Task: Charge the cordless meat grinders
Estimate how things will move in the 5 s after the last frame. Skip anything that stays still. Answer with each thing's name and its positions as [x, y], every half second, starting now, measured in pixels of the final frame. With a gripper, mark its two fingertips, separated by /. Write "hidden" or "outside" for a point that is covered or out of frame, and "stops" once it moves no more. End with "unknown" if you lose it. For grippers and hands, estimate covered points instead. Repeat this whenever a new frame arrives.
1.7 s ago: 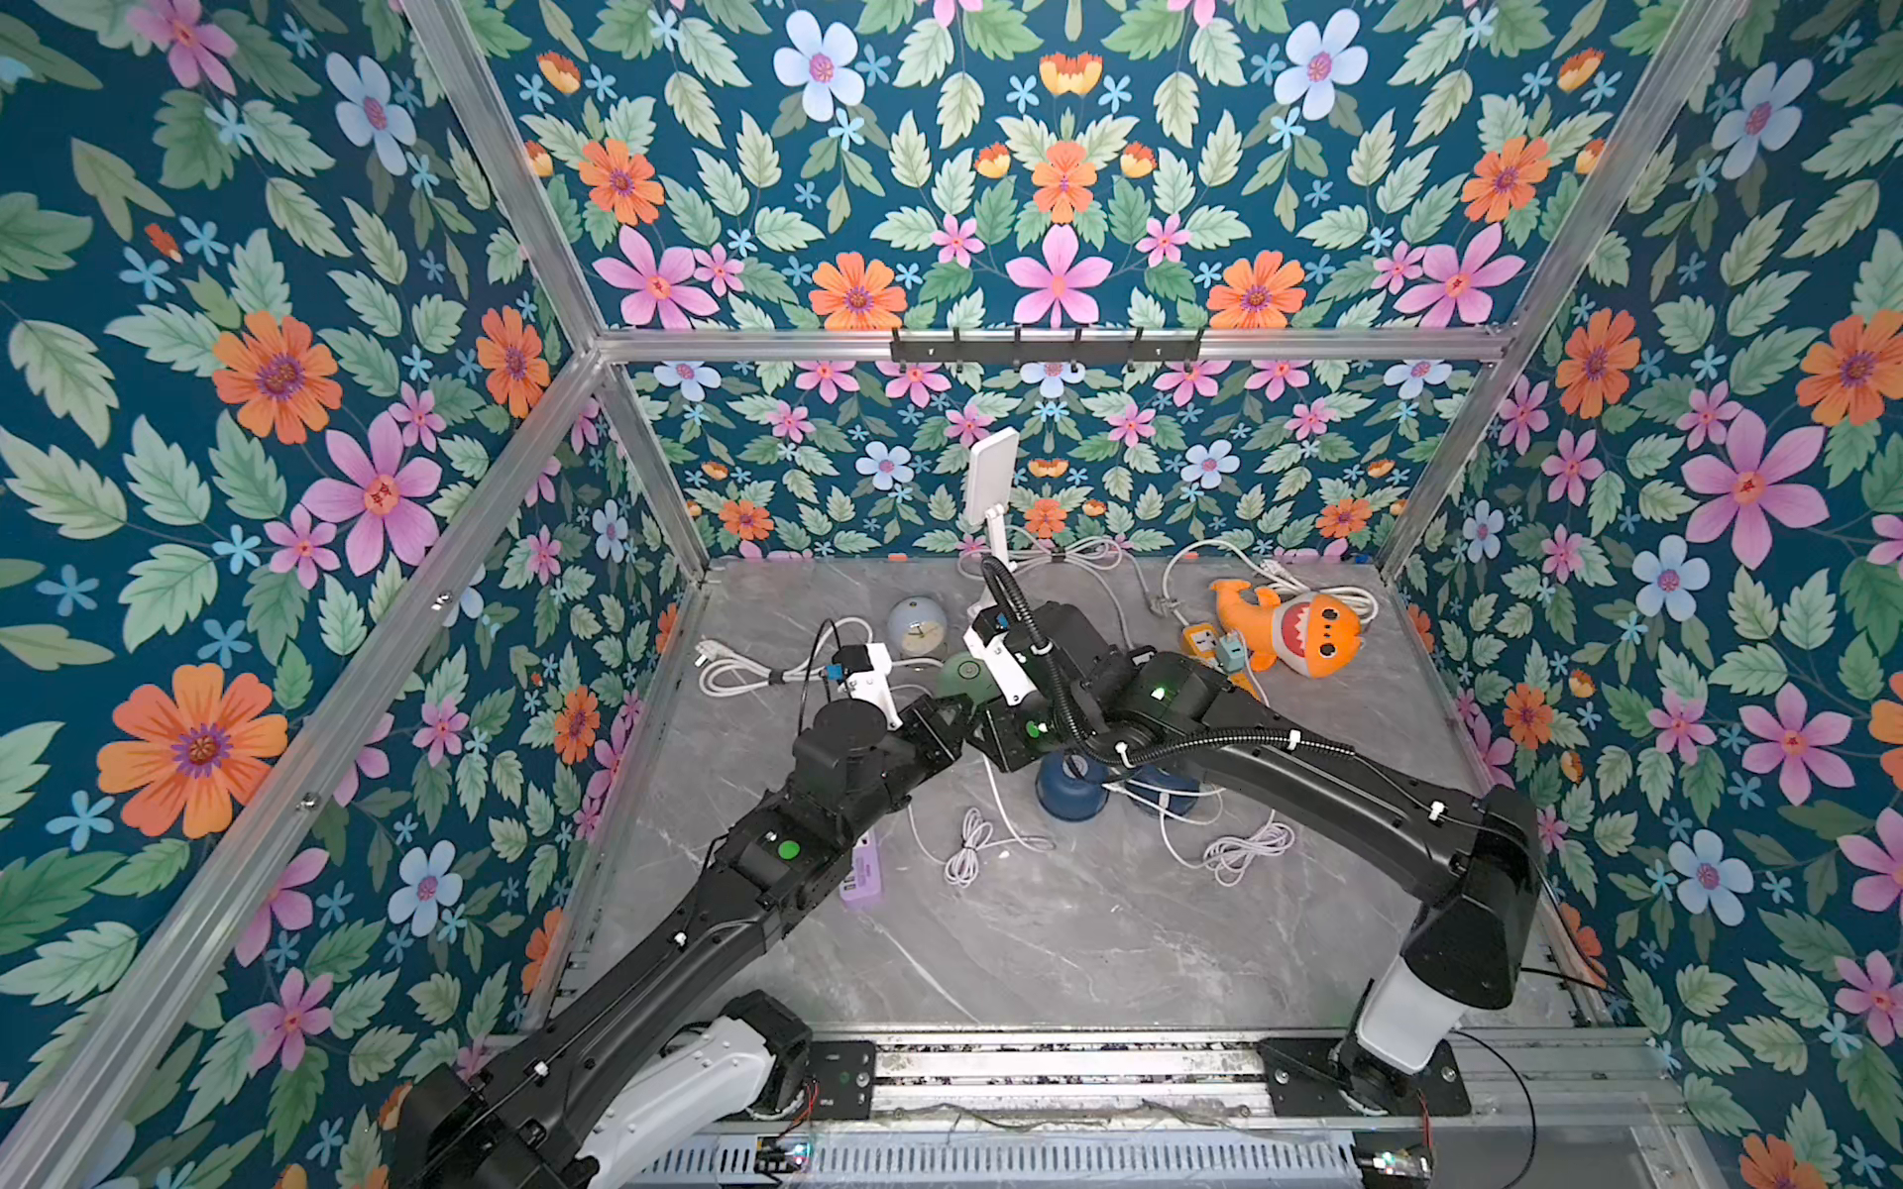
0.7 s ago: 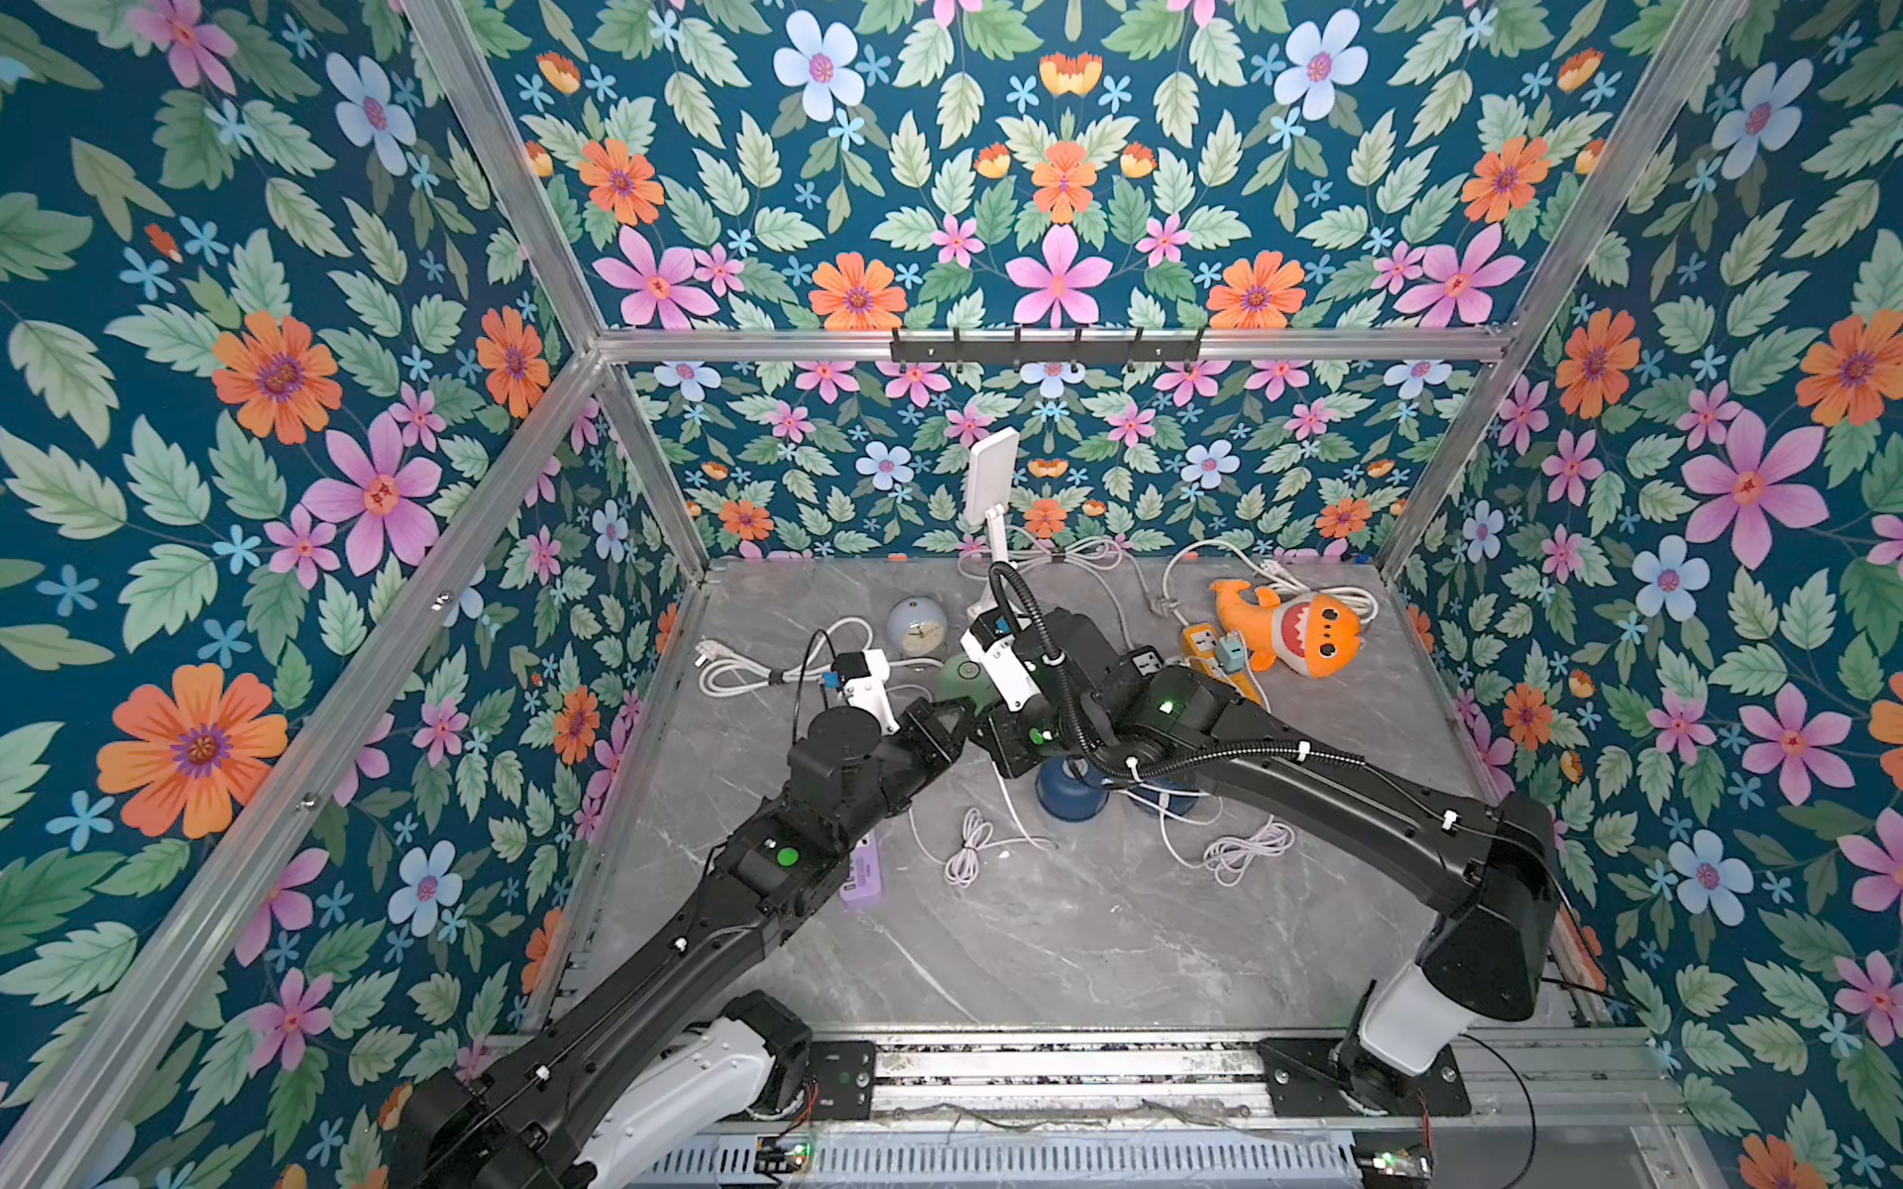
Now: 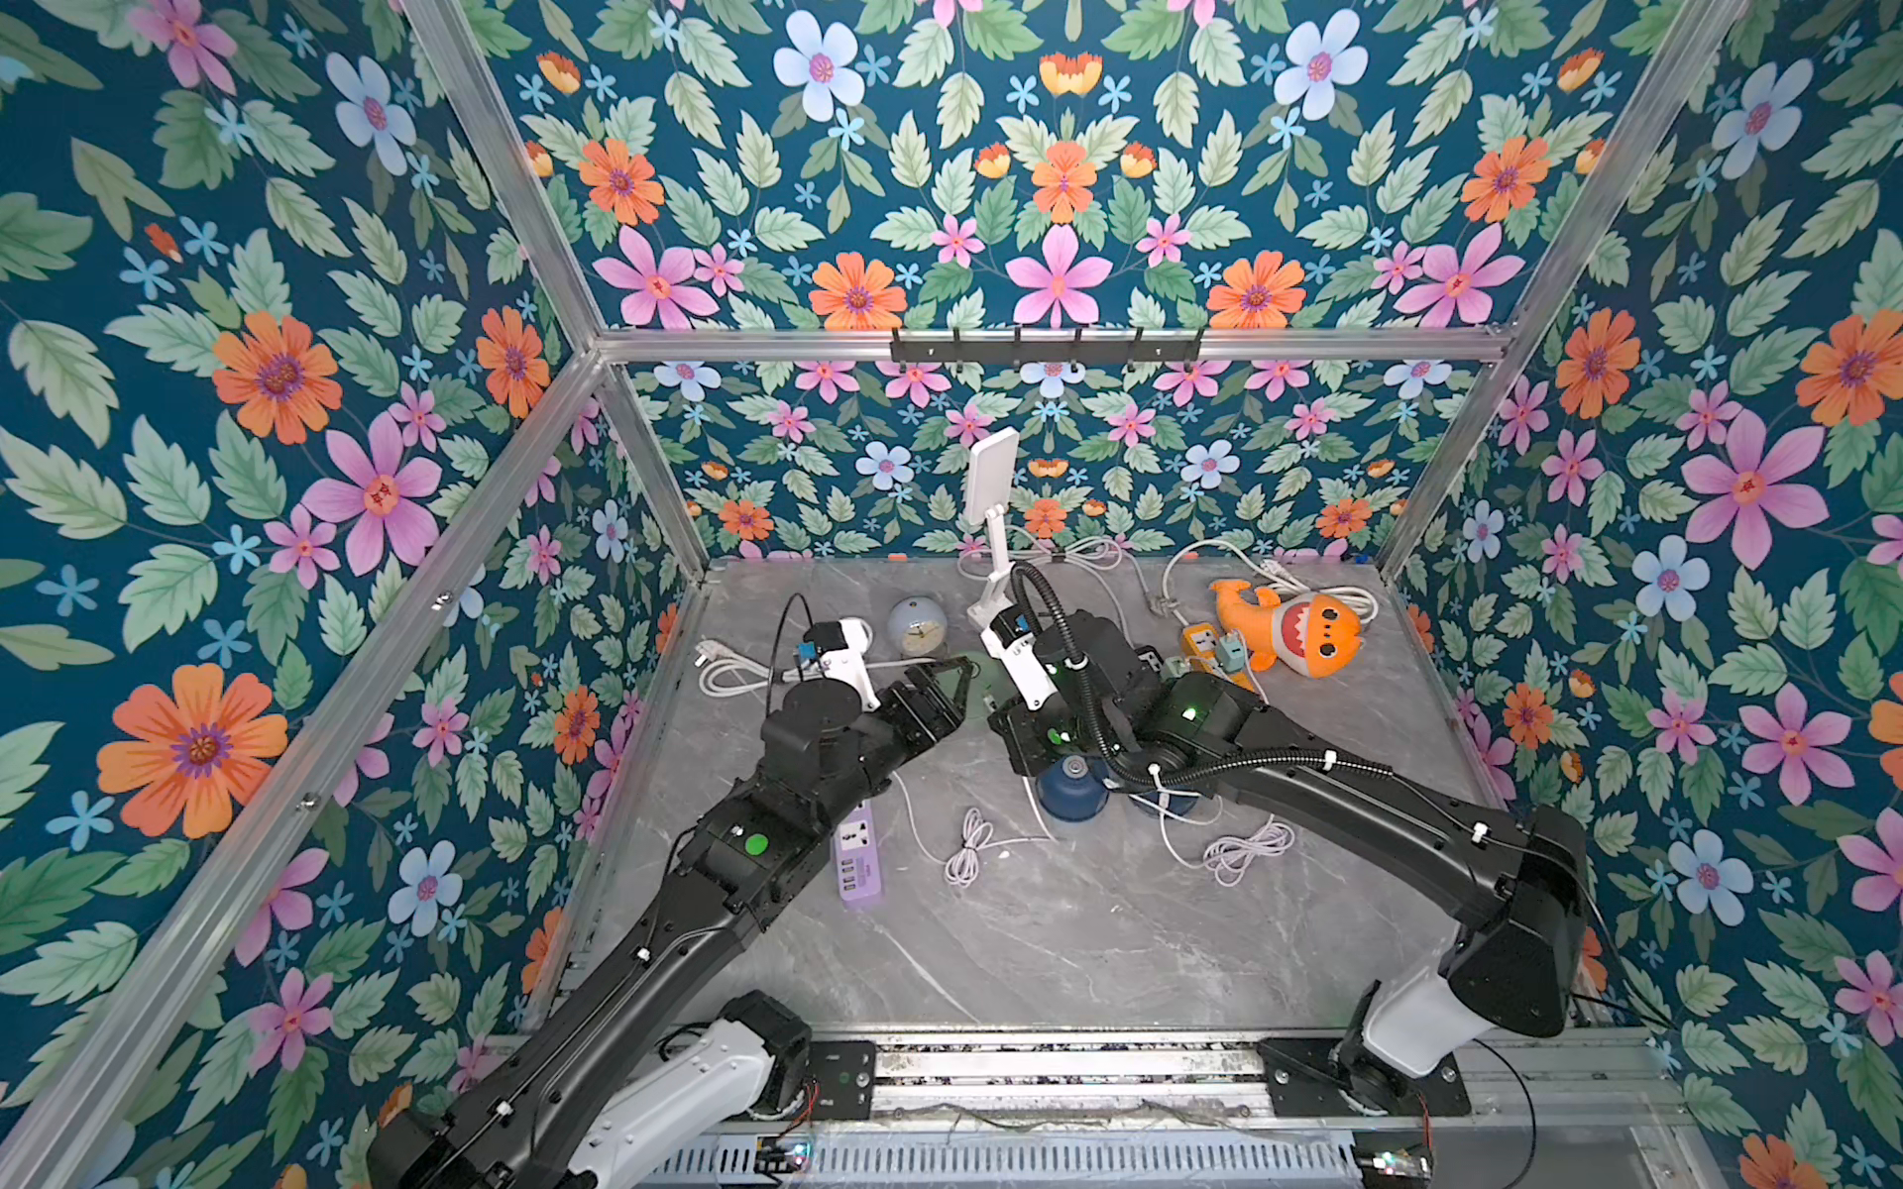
green cordless meat grinder: [960, 690] [967, 695] [972, 699] [972, 702] [955, 743] [952, 751] [951, 752] [951, 752] [950, 755] [947, 760] [943, 770]
robot's left gripper: [929, 693]/[971, 665] [900, 712]/[966, 700] [935, 651]/[1001, 656] [947, 661]/[1001, 671] [934, 706]/[990, 709] [900, 710]/[972, 707] [888, 797]/[952, 804] [903, 802]/[963, 815] [918, 786]/[984, 807] [913, 779]/[980, 798] [908, 770]/[972, 785]
robot's right gripper: [995, 719]/[996, 718] [1046, 719]/[1048, 718] [1065, 744]/[1067, 744] [1075, 761]/[1077, 760] [1070, 761]/[1072, 760] [1067, 761]/[1069, 760] [1024, 730]/[1026, 729] [985, 698]/[986, 698] [973, 713]/[974, 713] [968, 733]/[970, 733] [958, 744]/[960, 744]

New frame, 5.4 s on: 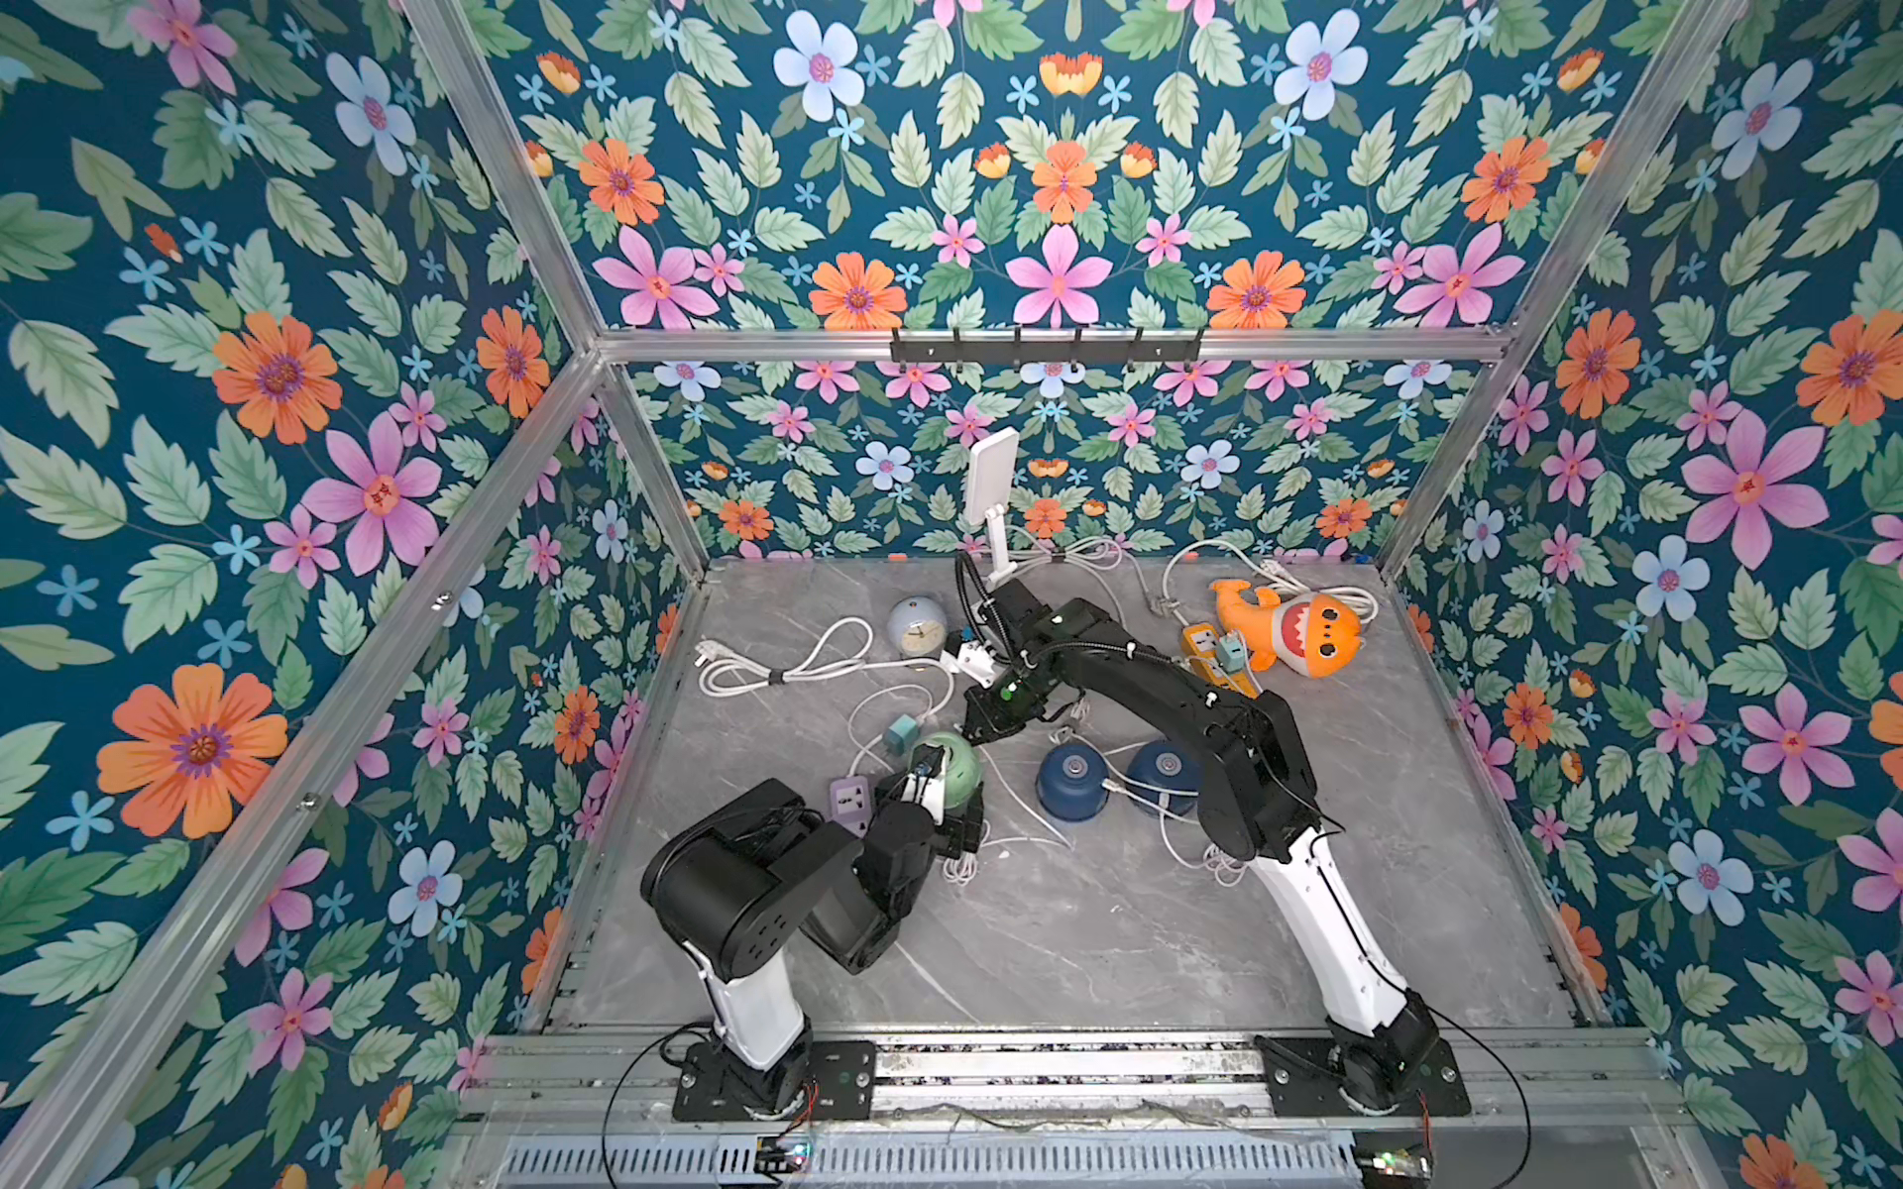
green cordless meat grinder: [946, 770] [957, 731] [964, 699] [970, 667] stops
robot's left gripper: [915, 768]/[977, 784] [924, 724]/[989, 745] [918, 674]/[985, 704] [927, 655]/[990, 695] stops
robot's right gripper: [965, 743]/[966, 742] [997, 699]/[999, 698] [1060, 692]/[1062, 691] [1055, 742]/[1057, 741] [1037, 748]/[1039, 746] [1029, 729]/[1031, 728] [1022, 722]/[1024, 720] stops

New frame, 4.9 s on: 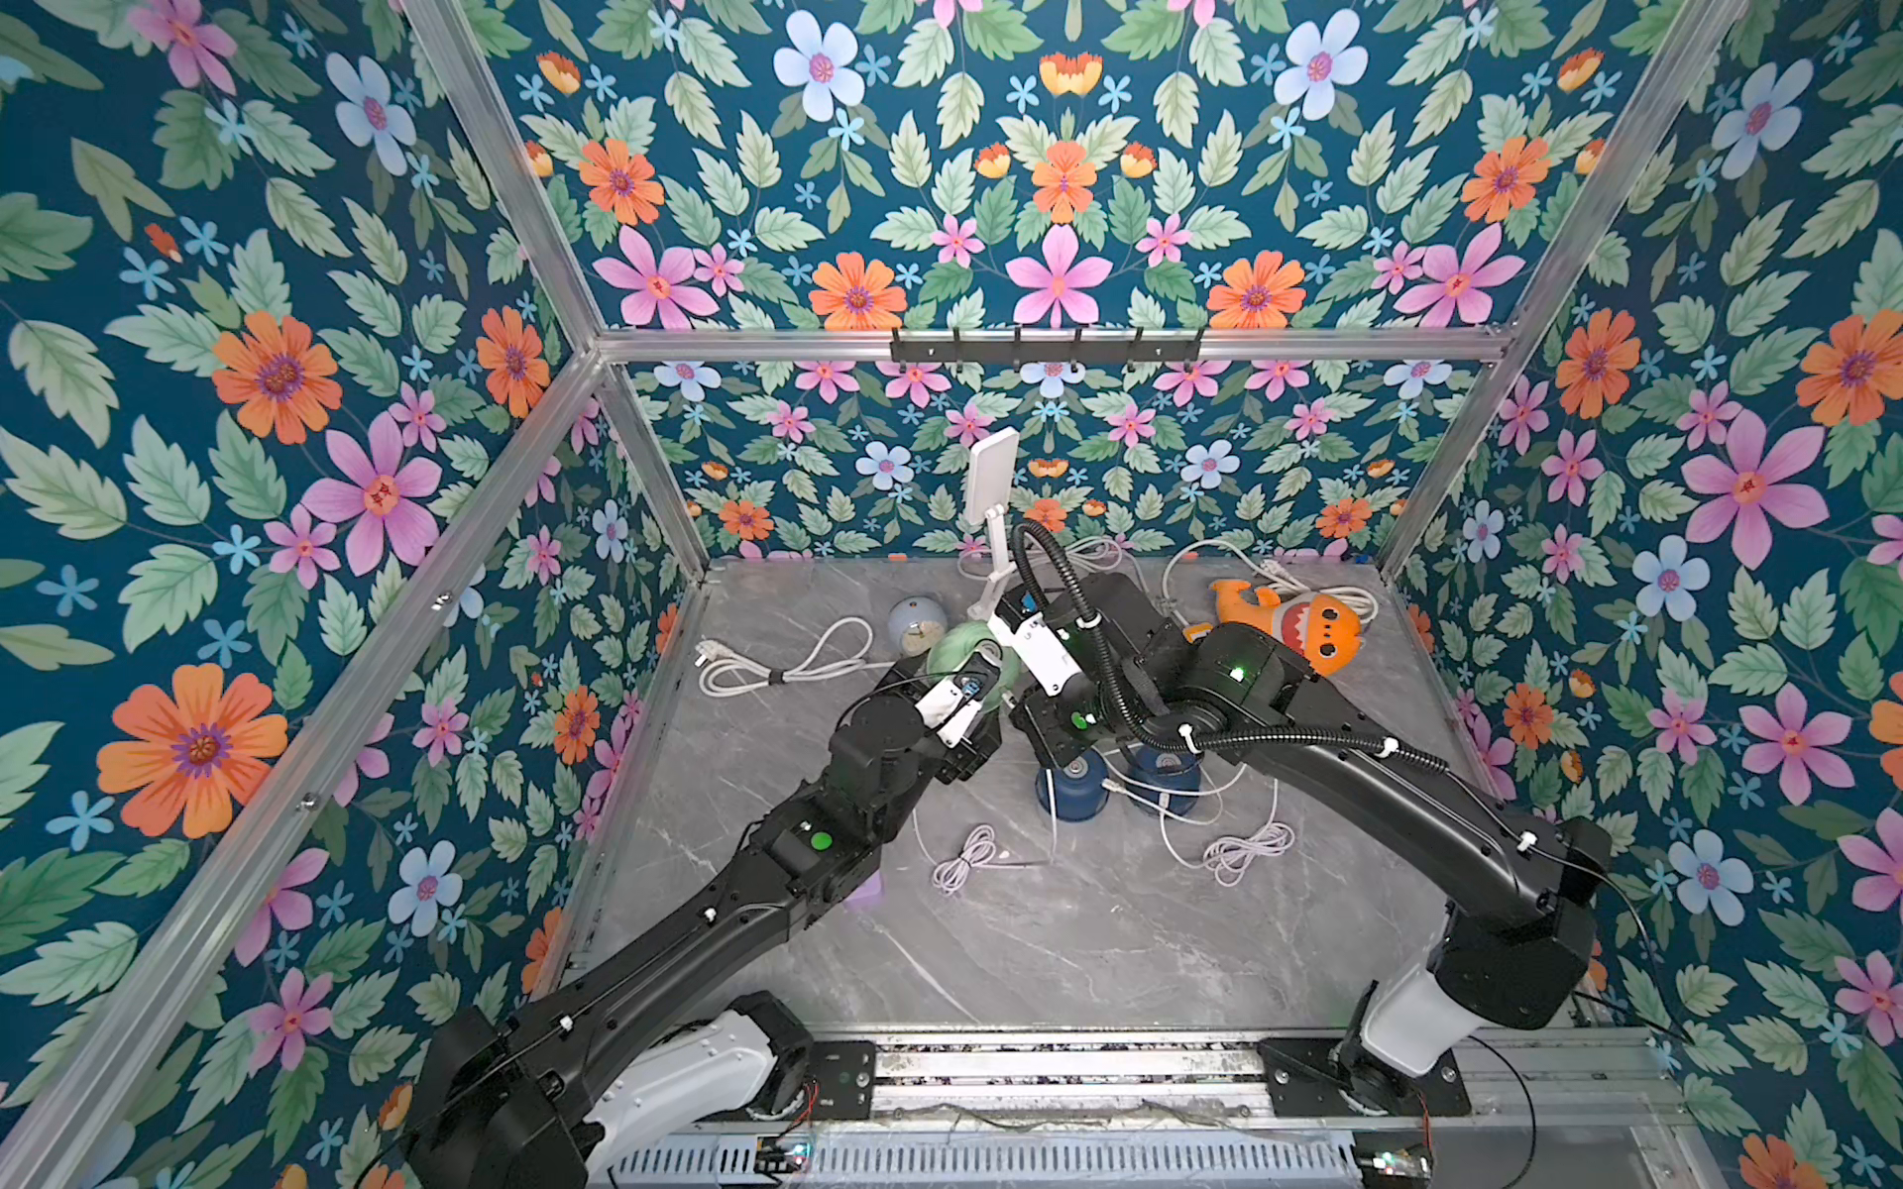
green cordless meat grinder: [969, 663] [969, 666] [969, 672] [967, 675] [966, 677] [971, 684] [972, 690] [976, 698] [984, 713] [994, 733] [987, 742]
robot's left gripper: [937, 655]/[996, 703] [936, 657]/[996, 706] [939, 666]/[996, 714] [938, 672]/[995, 720] [937, 674]/[994, 721] [937, 684]/[994, 731] [943, 690]/[1000, 736] [942, 696]/[999, 741] [948, 718]/[1003, 763] [958, 738]/[1014, 775] [953, 749]/[1009, 775]
robot's right gripper: [1015, 717]/[1017, 715] [1018, 714]/[1020, 713] [1014, 721]/[1016, 719] [1018, 711]/[1020, 710] [1015, 712]/[1017, 711] [1015, 723]/[1016, 722] [1018, 728]/[1020, 726] [1016, 734]/[1025, 727] [1023, 739]/[1049, 719] [1038, 685]/[1074, 686] [994, 679]/[1023, 690]

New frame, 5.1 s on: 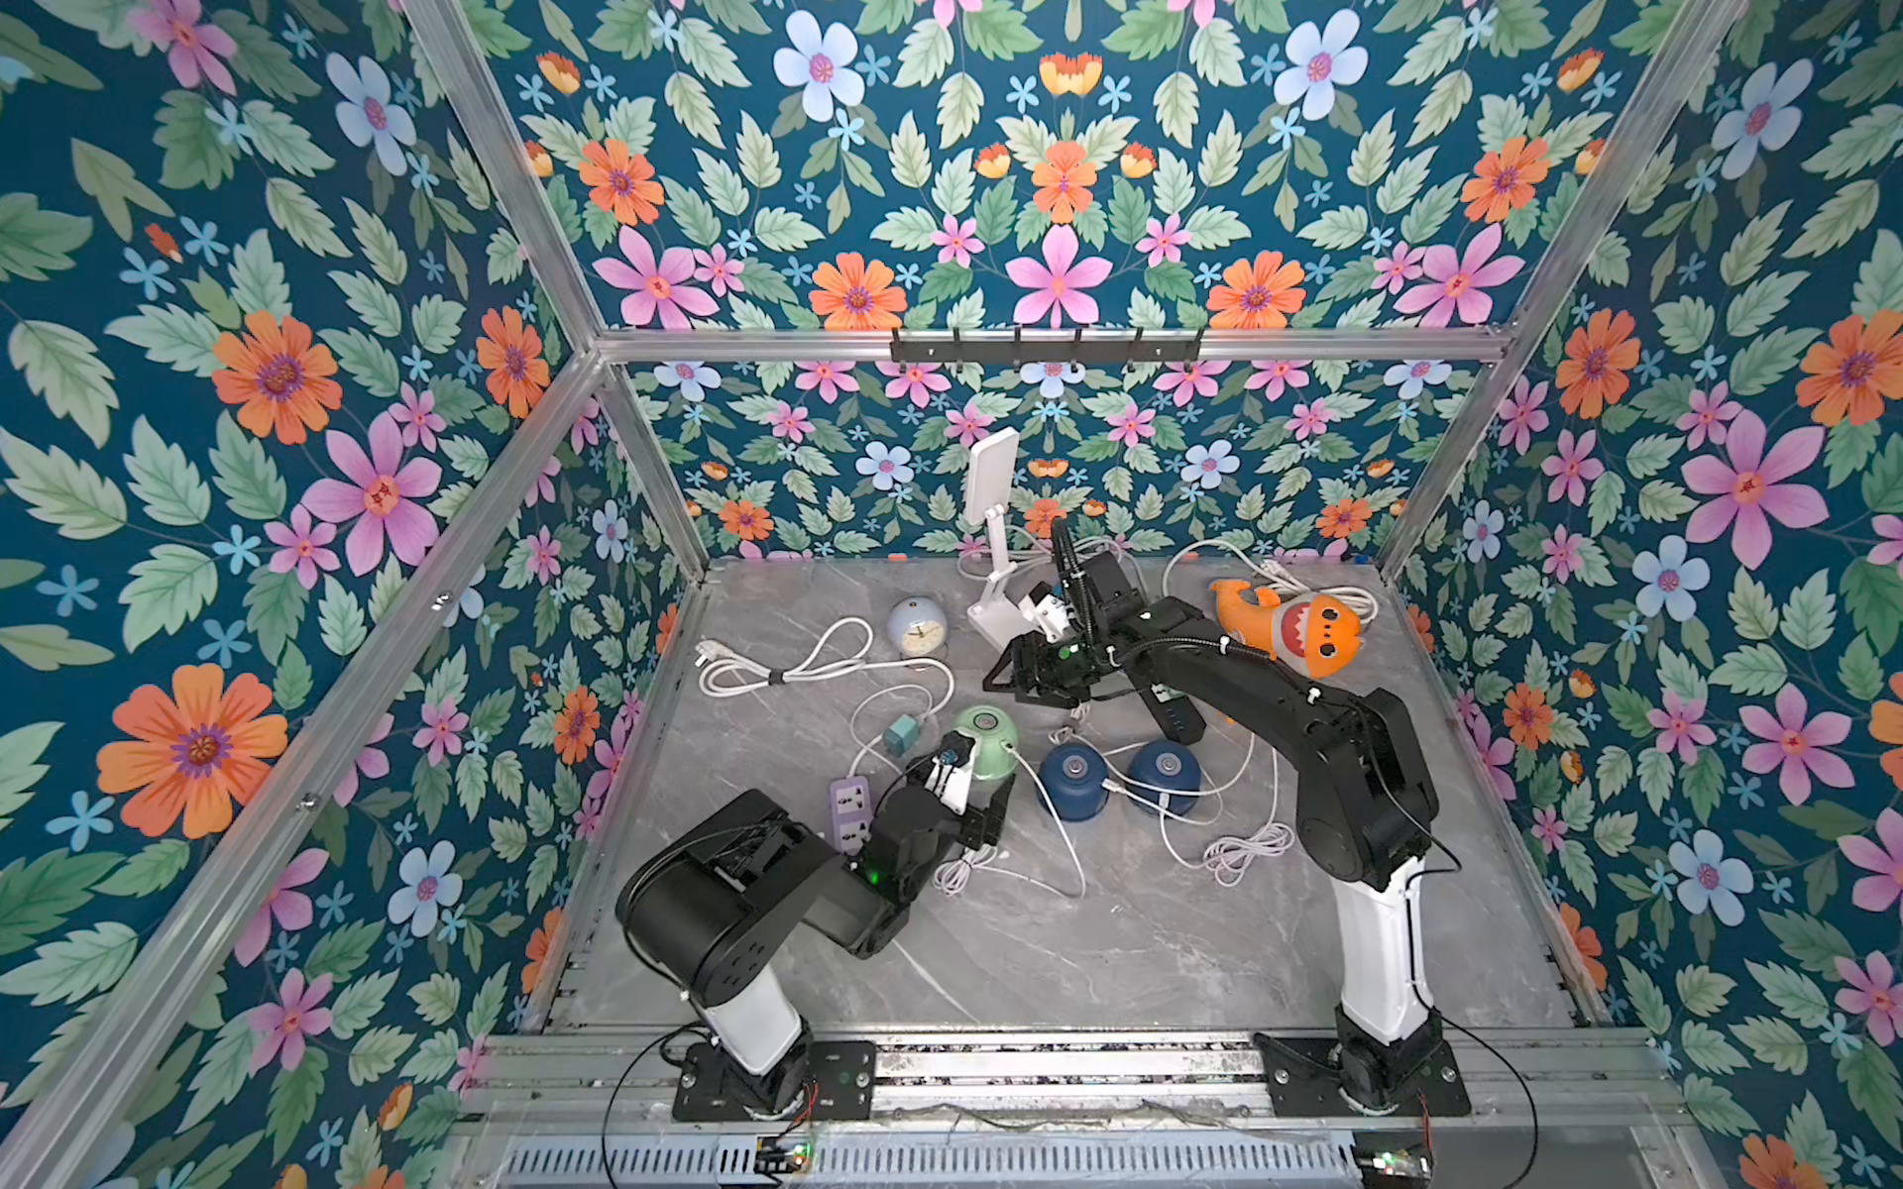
teal charger adapter: [901, 731] [901, 731] [901, 731] [901, 731] [901, 731] hidden hidden hidden hidden [957, 716] [973, 727]
robot's left gripper: [954, 750]/[1010, 776] [963, 756]/[1017, 780] [949, 765]/[1013, 791] [927, 787]/[994, 808] [887, 794]/[961, 794] [854, 761]/[917, 748] [877, 721]/[917, 726] [888, 731]/[910, 738] [883, 693]/[903, 697] [940, 705]/[958, 710] [993, 724]/[1003, 731]
robot's right gripper: [987, 684]/[1016, 694] [983, 703]/[1011, 713] [984, 702]/[1012, 712] [1000, 694]/[1030, 700] [1061, 706]/[1094, 704] [1093, 722]/[1121, 717] [1077, 750]/[1102, 741] [1071, 748]/[1097, 739] [1064, 725]/[1090, 715] [1041, 721]/[1064, 700] [1043, 730]/[1052, 709]

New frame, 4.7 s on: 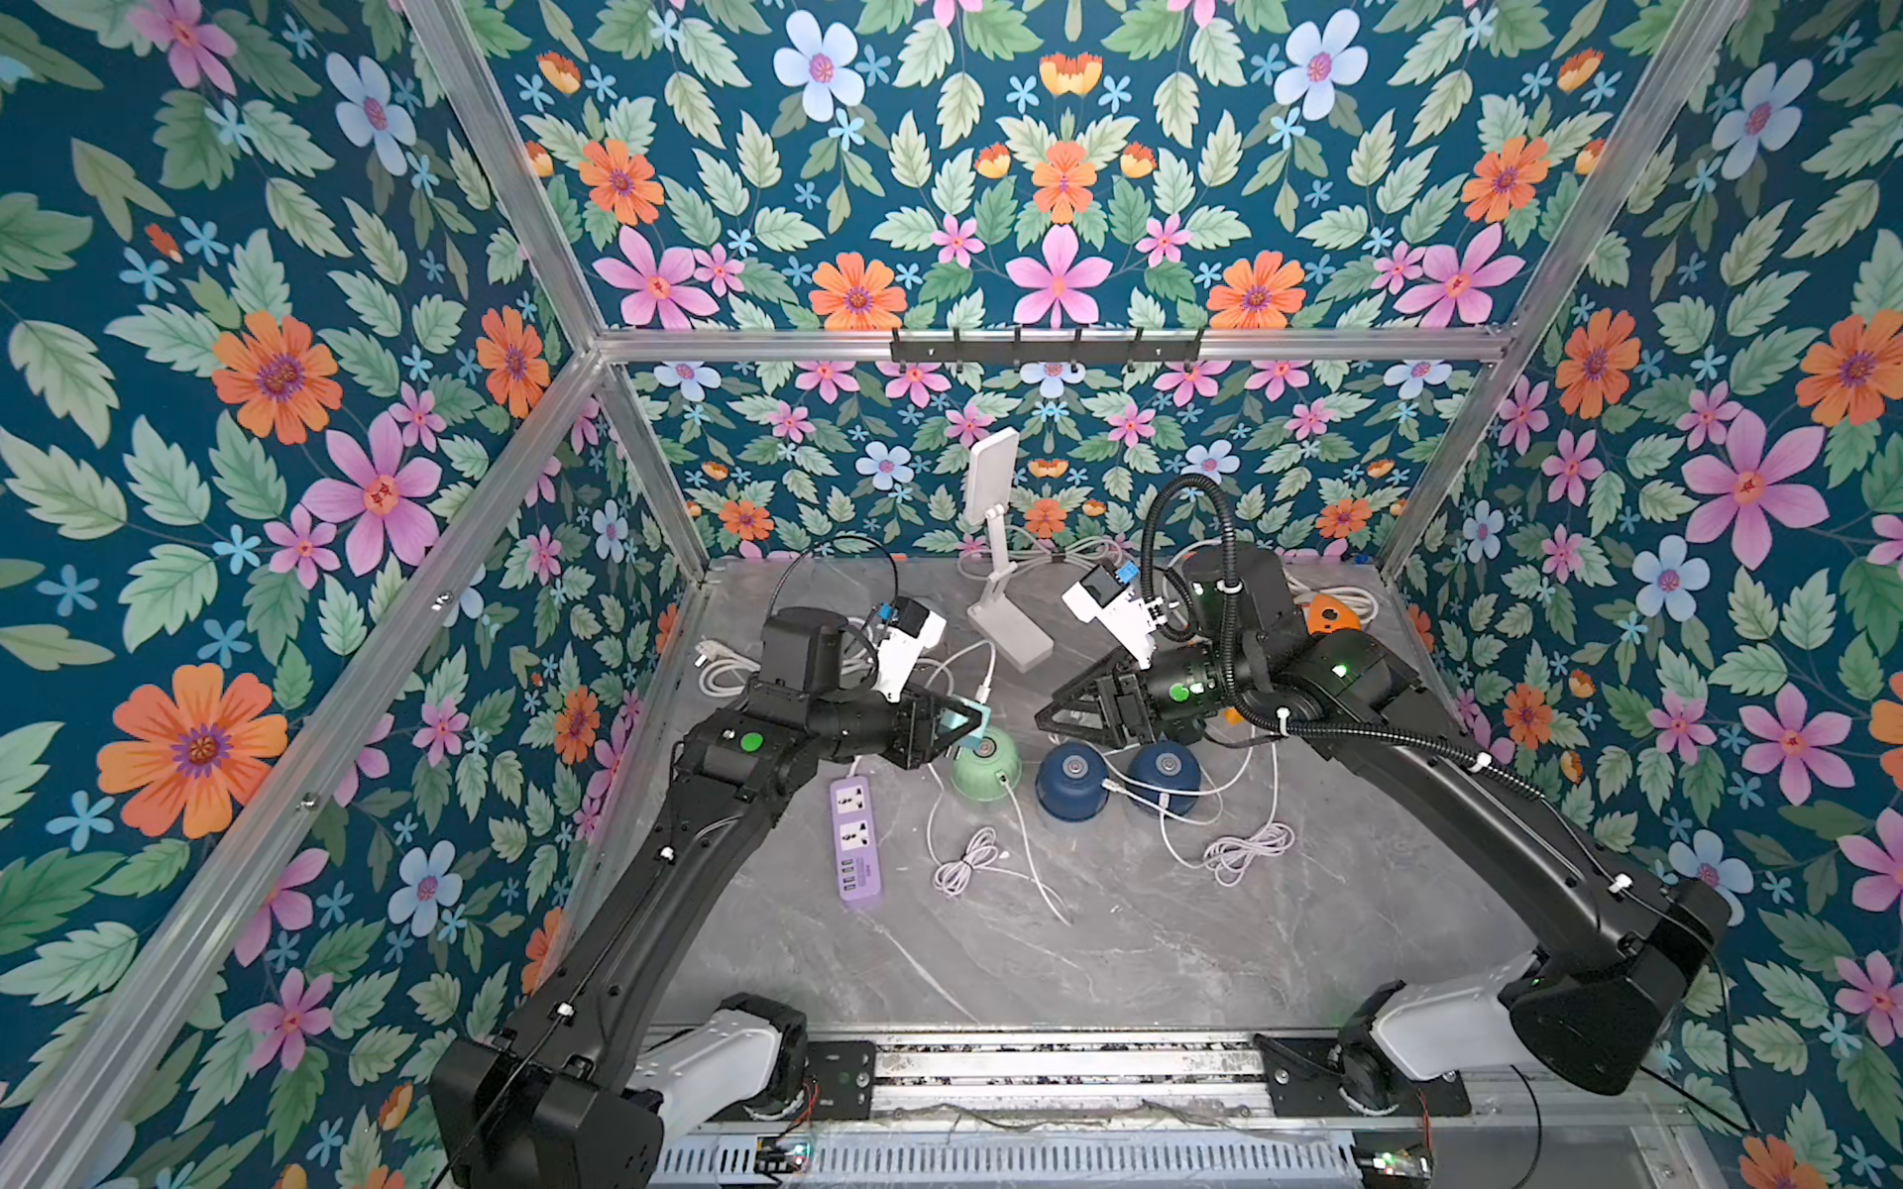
teal charger adapter: [957, 716] [983, 734] [1009, 752] [1017, 759] [1016, 760] [1015, 751] [1023, 734] [1027, 713] [1023, 696] stops
robot's left gripper: [967, 712]/[982, 718] [999, 741]/[1007, 748] [1011, 748]/[1019, 757] [1020, 745]/[1026, 754] [1024, 748]/[1028, 757] [1025, 744]/[1030, 752] [1028, 725]/[1034, 733] [1035, 696]/[1040, 703] [1038, 678]/[1042, 685] stops
robot's right gripper: [1038, 719]/[1053, 700] [1057, 704]/[1066, 684] [1026, 714]/[1026, 703] [1033, 752]/[1032, 743] [1032, 758]/[1032, 751] [1030, 751]/[1031, 745] [1050, 741]/[1050, 729] [1040, 724]/[1039, 716] [1033, 711]/[1030, 705] stops

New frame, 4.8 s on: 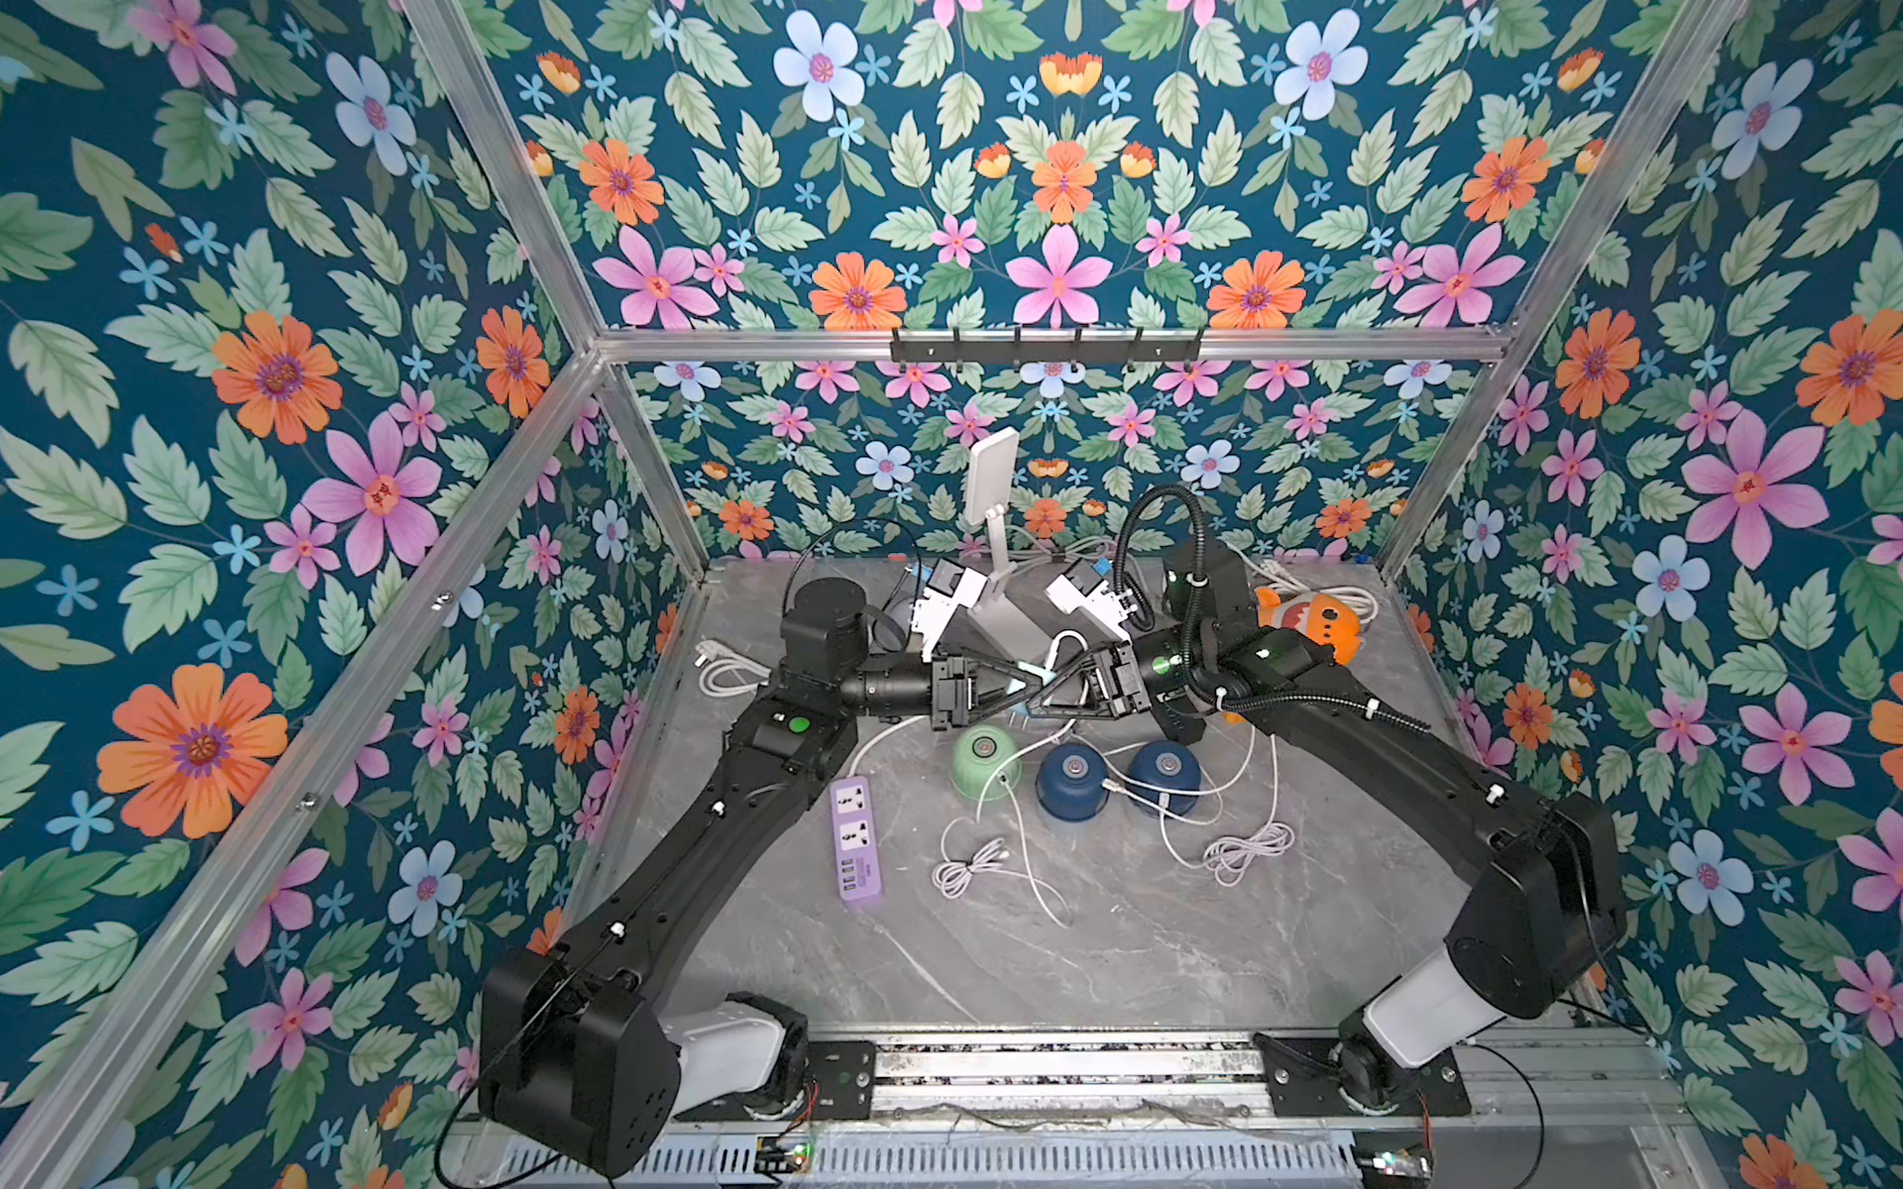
teal charger adapter: [1026, 690] [1032, 688] [1037, 687] [1042, 691] [1045, 707] [1047, 721] [1044, 722] [1020, 740] [989, 755] [938, 755] hidden
purple power strip: [856, 838] [856, 838] [856, 838] [856, 838] [856, 838] [856, 838] [856, 838] [856, 838] [862, 837] [889, 833] [895, 832]
robot's left gripper: [1037, 678]/[1042, 683] [1033, 675]/[1042, 684] [1031, 681]/[1038, 689] [1033, 683]/[1036, 686] [1032, 702]/[1036, 707] [1033, 712]/[1037, 718] [1032, 716]/[1036, 721] [932, 677]/[966, 674] [818, 840]/[859, 810] [879, 834]/[900, 804] [827, 802]/[858, 766]
robot's right gripper: [1029, 706]/[1025, 703] [1029, 703]/[1027, 701] [1040, 687]/[1038, 685] [1042, 690]/[1039, 688] [1048, 690]/[1045, 688] [1051, 711]/[1049, 709] [1046, 712]/[1045, 711] [1043, 724]/[1047, 721] [983, 763]/[998, 756] [937, 763]/[952, 757] [901, 759]/[917, 753]

